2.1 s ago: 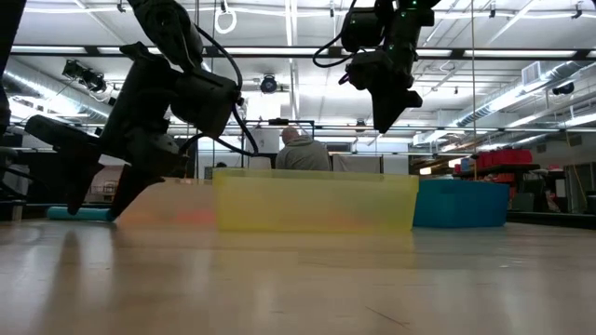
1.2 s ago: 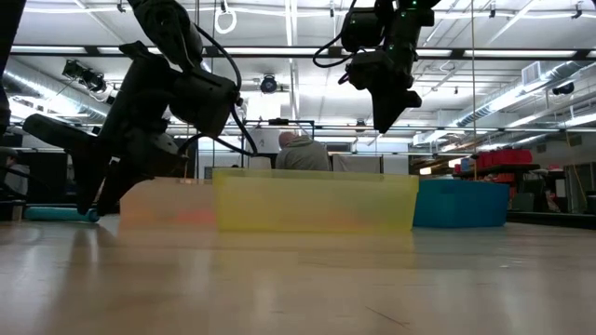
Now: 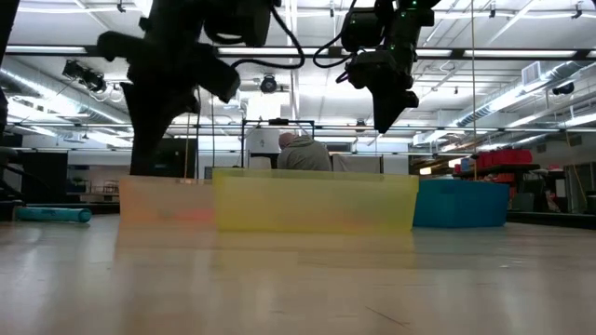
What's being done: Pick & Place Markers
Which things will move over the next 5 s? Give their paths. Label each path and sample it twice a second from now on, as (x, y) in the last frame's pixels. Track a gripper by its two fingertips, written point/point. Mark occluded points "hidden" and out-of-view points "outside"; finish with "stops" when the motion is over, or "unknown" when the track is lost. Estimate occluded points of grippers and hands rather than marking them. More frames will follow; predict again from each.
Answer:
robot's left gripper: (141, 157)/(141, 157) (150, 140)/(150, 140) (108, 130)/(99, 127) (60, 175)/(19, 174) (72, 201)/(27, 205) (68, 217)/(21, 222) (47, 227)/(5, 230) (31, 229)/(15, 229) (25, 226)/(25, 226) (73, 208)/(61, 210) (85, 208)/(57, 214)

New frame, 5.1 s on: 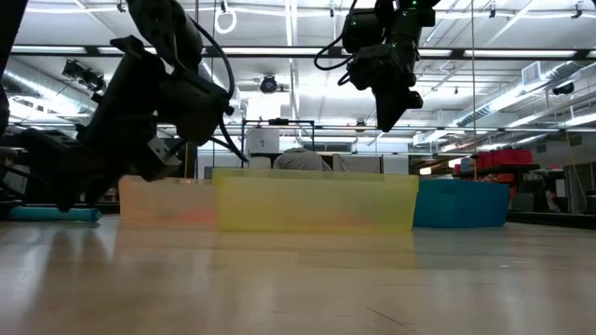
teal marker: (55, 214) (55, 214) (52, 215) (47, 215) (42, 215) (37, 215) (32, 216) (39, 216) (79, 188) (152, 122) (224, 56)
robot's left gripper: (86, 204)/(60, 210) (93, 207)/(67, 212) (69, 221)/(38, 226) (63, 224)/(32, 228) (58, 226)/(27, 229) (52, 228)/(31, 229) (48, 228)/(36, 229) (48, 227)/(36, 228) (108, 208)/(100, 209) (176, 138)/(171, 137) (241, 51)/(241, 49)
robot's right gripper: (381, 126)/(385, 130) (380, 126)/(384, 130) (378, 126)/(382, 130) (375, 125)/(380, 130) (376, 125)/(380, 130) (377, 126)/(381, 130) (377, 126)/(381, 130) (380, 125)/(384, 130) (389, 126)/(393, 130) (402, 118)/(405, 123) (403, 86)/(406, 91)

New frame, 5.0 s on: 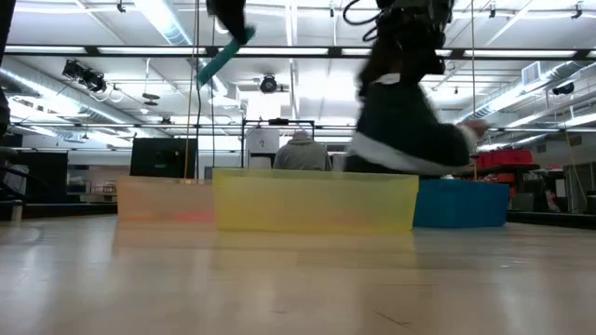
teal marker: (224, 56) hidden hidden hidden hidden hidden hidden (408, 94) (402, 133) hidden hidden
robot's left gripper: (241, 51)/(241, 49) outside outside outside outside outside outside outside outside outside outside
robot's right gripper: (403, 86)/(406, 91) outside/(340, 3) outside outside outside outside outside (397, 39)/(399, 43) (410, 134)/(414, 136) (414, 173)/(417, 174) (422, 207)/(426, 208)

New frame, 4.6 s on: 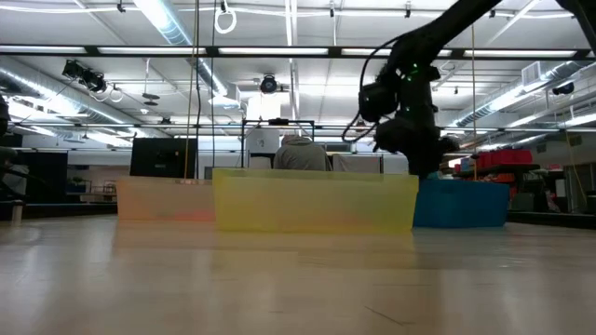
robot's right gripper: (420, 183)/(424, 184) (421, 210)/(427, 212) (421, 203)/(442, 208) (439, 133)/(448, 138) (398, 22)/(398, 23) outside/(456, 0) outside (530, 7)/(530, 7) outside (505, 48)/(504, 49) (507, 57)/(504, 59)

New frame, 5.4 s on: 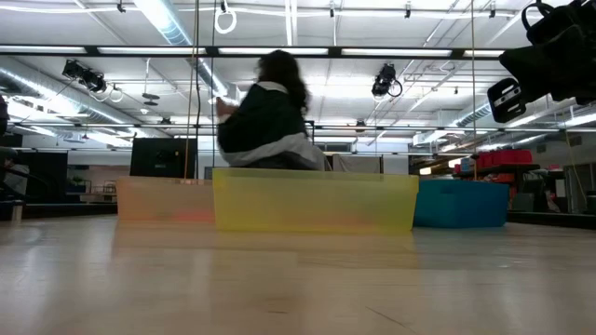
robot's left gripper: outside outside outside (185, 10)/(185, 10) (165, 31)/(165, 31) (163, 88)/(163, 87) (163, 89)/(162, 87) (164, 83)/(163, 81) stops

